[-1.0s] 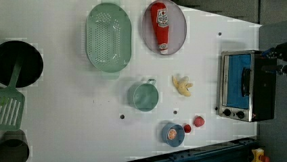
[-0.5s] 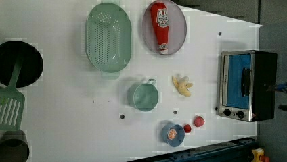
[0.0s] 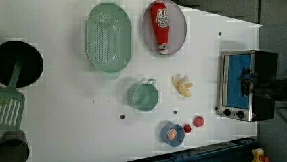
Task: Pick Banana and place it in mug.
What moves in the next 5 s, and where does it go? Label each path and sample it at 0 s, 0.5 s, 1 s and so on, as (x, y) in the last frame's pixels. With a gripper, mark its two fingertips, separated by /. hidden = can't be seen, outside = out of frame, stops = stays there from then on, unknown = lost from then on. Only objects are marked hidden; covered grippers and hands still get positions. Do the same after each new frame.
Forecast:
peeled yellow toy banana: (183, 86) (183, 86) (183, 86) (183, 86) (188, 88) (198, 89) (209, 89) (190, 98) (160, 100) (149, 96) (144, 96)
black robot gripper: (240, 78)/(250, 90) (212, 83)/(220, 91) (184, 88)/(190, 91) (178, 87)/(183, 89) (183, 89)/(187, 90) (193, 90)/(197, 91) (203, 90)/(207, 92) (184, 98)/(188, 100) (155, 100)/(159, 101) (146, 97)/(150, 98) (150, 90)/(155, 91)

